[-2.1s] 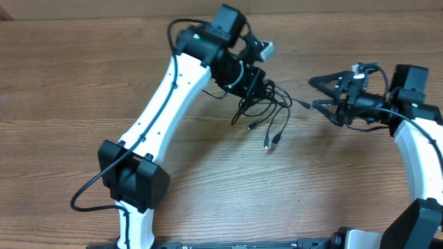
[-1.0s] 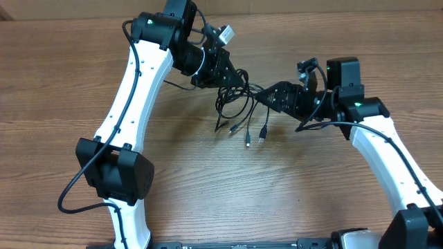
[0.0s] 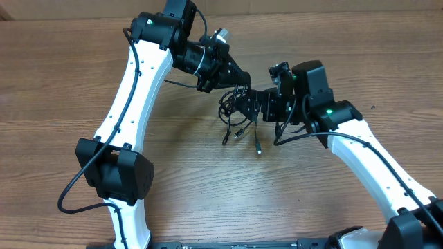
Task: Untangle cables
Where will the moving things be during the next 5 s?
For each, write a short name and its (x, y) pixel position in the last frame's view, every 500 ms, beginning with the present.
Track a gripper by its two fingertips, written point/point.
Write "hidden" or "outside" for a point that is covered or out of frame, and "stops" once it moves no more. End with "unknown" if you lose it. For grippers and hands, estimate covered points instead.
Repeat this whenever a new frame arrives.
short black cable: (239, 111) (245, 106) (252, 109) (252, 104) (255, 103) (256, 113) (255, 125) (255, 133) (253, 133) (250, 134) (249, 134)
black USB cable: (237, 109) (242, 105) (249, 106) (236, 96) (224, 87) (213, 85) (203, 85) (200, 89) (201, 99) (195, 102) (193, 104)
long black silver-tipped cable: (234, 113) (239, 111) (250, 114) (245, 106) (239, 98) (229, 101) (218, 107) (212, 111) stops
robot's left gripper: (249, 81)/(250, 81) (254, 78)/(254, 78) (243, 70)/(243, 70) (209, 51)/(209, 51) (183, 41)/(183, 41) (147, 35)/(147, 35) (134, 37)/(134, 37) (139, 56)/(139, 56) (165, 80)/(166, 79) (170, 80)/(175, 78) (169, 81)/(175, 78)
robot's right gripper: (238, 105)/(262, 106) (242, 112)/(269, 117) (260, 122)/(291, 127) (269, 116)/(300, 123) (273, 116)/(304, 124) (276, 118)/(307, 126) (282, 119)/(313, 127) (276, 113)/(306, 121) (268, 107)/(297, 113) (264, 107)/(292, 101) (256, 114)/(276, 105)

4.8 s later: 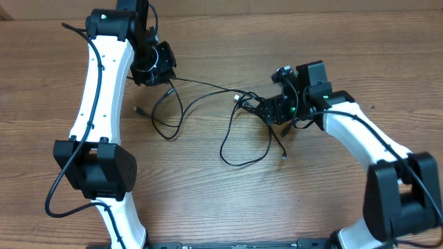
short black cable: (249, 134) (249, 134) (237, 134) (241, 115) (242, 107) (242, 106) (241, 104) stops
black USB cable: (195, 102) (190, 107) (194, 103) (200, 94) (205, 92) (209, 95) (213, 98) (216, 100) stops
long black silver-tipped cable: (209, 111) (209, 111) (209, 108) (213, 98) (216, 96) (219, 100) (222, 105) stops
robot's left gripper: (169, 81)/(175, 78) (171, 81)/(177, 78) (169, 89)/(184, 83) (174, 100)/(192, 94) (219, 89)/(230, 86) (215, 81)/(226, 78) (210, 82)/(217, 80) (237, 84)/(241, 83) (240, 81)/(240, 81) (234, 71)/(234, 71) (236, 69)/(236, 69)
robot's right gripper: (258, 112)/(281, 103) (259, 103)/(261, 102) (258, 108)/(258, 108) (257, 79)/(257, 79) (250, 83)/(250, 83) (238, 82)/(238, 82) stops

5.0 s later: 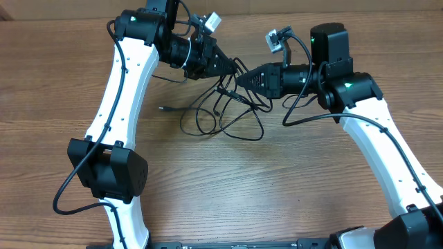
short black cable: (243, 102) (244, 102) (245, 102) (245, 102) (243, 103) (242, 104) (244, 104) (242, 101) (227, 99) (222, 99) (222, 96)
black USB cable: (215, 102) (216, 102) (216, 103) (217, 103) (216, 104) (215, 105) (214, 106) (214, 104) (208, 106) (207, 108) (206, 102)
long black silver-tipped cable: (224, 106) (225, 107) (225, 108) (226, 108) (224, 110) (224, 112) (226, 112) (225, 111) (217, 112) (215, 114) (217, 109)
robot's left gripper: (236, 69)/(236, 69) (237, 69)/(237, 68) (228, 70)/(239, 62) (222, 76)/(239, 56) (230, 84)/(248, 64) (221, 86)/(242, 66) (238, 87)/(255, 72) (247, 77)/(247, 77) (230, 76)/(230, 75) (221, 78)/(221, 78) (233, 69)/(233, 68)
robot's right gripper: (239, 81)/(239, 81) (242, 82)/(242, 82) (244, 81)/(244, 80) (243, 80)/(243, 80) (239, 78)/(239, 78) (238, 78)/(238, 78) (236, 79)/(236, 79) (233, 83)/(234, 82) (233, 86)/(251, 81) (242, 80)/(268, 77) (228, 91)/(254, 84)

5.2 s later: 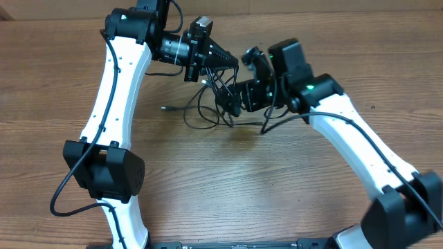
short black cable: (220, 93) (212, 86) (202, 80) (179, 78) (168, 78) (168, 79) (179, 78) (189, 78) (197, 80) (200, 82) (201, 80)
black USB cable: (205, 99) (200, 91) (192, 82) (173, 71) (160, 70) (157, 70) (164, 70) (171, 69) (177, 71) stops
long black silver-tipped cable: (218, 106) (211, 98) (203, 91) (194, 87) (191, 82) (193, 80) (199, 82) (205, 84) (210, 86) stops
robot's left gripper: (237, 62)/(237, 62) (225, 48)/(225, 48) (179, 33)/(179, 33) (148, 27)/(148, 27) (144, 26)/(144, 26) (145, 28)/(145, 28) (164, 29)/(164, 29) (188, 35)/(188, 35) (206, 40)/(206, 40) stops
robot's right gripper: (220, 100)/(245, 92) (222, 109)/(249, 103) (228, 101)/(256, 98) (246, 103)/(274, 101) (251, 104)/(280, 104) (256, 94)/(285, 96) (240, 92)/(263, 88) (225, 103)/(245, 93) (219, 106)/(239, 93) (213, 85)/(235, 82) (238, 81)/(268, 86)

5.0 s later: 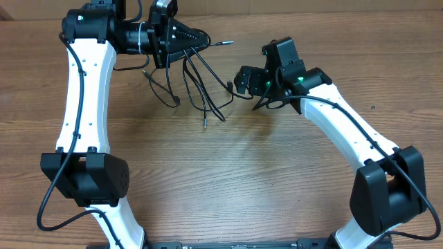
short black cable: (201, 80) (199, 80) (197, 57) (197, 38) (190, 38) (184, 38) (179, 74) (186, 94) (190, 98) stops
black USB cable: (179, 70) (179, 69) (183, 52) (170, 38) (161, 45) (166, 48) (169, 76) (184, 78) (191, 69) stops
long black silver-tipped cable: (210, 84) (206, 85) (201, 73) (183, 66) (183, 83) (183, 90) (187, 116) (199, 123) (206, 122) stops
robot's left gripper: (206, 39)/(206, 39) (206, 37)/(206, 37) (202, 16)/(202, 16) outside outside outside (172, 58)/(173, 58) (162, 89)/(199, 83) (129, 89)/(164, 76) (123, 89)/(158, 76) (123, 89)/(158, 76)
robot's right gripper: (238, 81)/(268, 86) (213, 101)/(241, 98) (201, 120)/(227, 114) (210, 125)/(237, 120) (239, 108)/(266, 110) (255, 109)/(268, 107) (260, 109)/(271, 103) (259, 103)/(272, 102) (251, 107)/(269, 106) (202, 98)/(221, 97) (199, 102)/(216, 102)

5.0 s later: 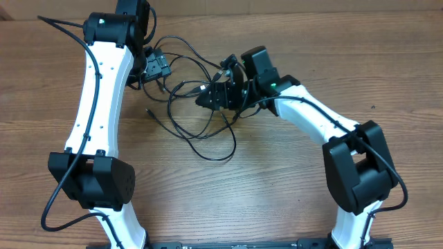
short black cable: (190, 98) (189, 96) (198, 85) (217, 51) (276, 44) (336, 37) (311, 24) (277, 17) (305, 27) (352, 43) (384, 68)
long black silver-tipped cable: (206, 122) (205, 122) (208, 122) (212, 122) (214, 121) stops
robot's right gripper: (199, 102)/(216, 102) (206, 106)/(206, 106) (216, 69)/(216, 69) outside outside outside outside outside outside outside outside

